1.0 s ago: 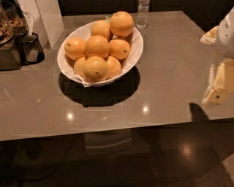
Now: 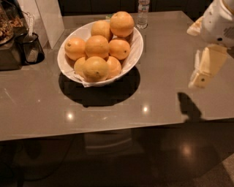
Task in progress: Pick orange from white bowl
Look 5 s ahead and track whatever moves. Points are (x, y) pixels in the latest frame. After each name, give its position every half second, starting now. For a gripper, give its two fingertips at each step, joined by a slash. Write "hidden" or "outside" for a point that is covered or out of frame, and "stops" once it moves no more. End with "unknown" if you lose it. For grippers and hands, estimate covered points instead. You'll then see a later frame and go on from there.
robot gripper: (192, 87)/(188, 33) (175, 64)/(170, 18) (163, 55)/(158, 12) (154, 52)/(150, 11) (143, 51)/(136, 14) (129, 50)/(122, 13) (121, 46)/(115, 13) (118, 42)/(114, 15) (116, 39)/(114, 15) stops

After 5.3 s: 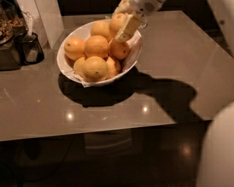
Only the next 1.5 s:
orange: (122, 26) (128, 34) (136, 40) (142, 43)
robot gripper: (118, 40)/(114, 15) (123, 48)/(121, 21) (130, 55)/(130, 26) (135, 60)/(136, 28)

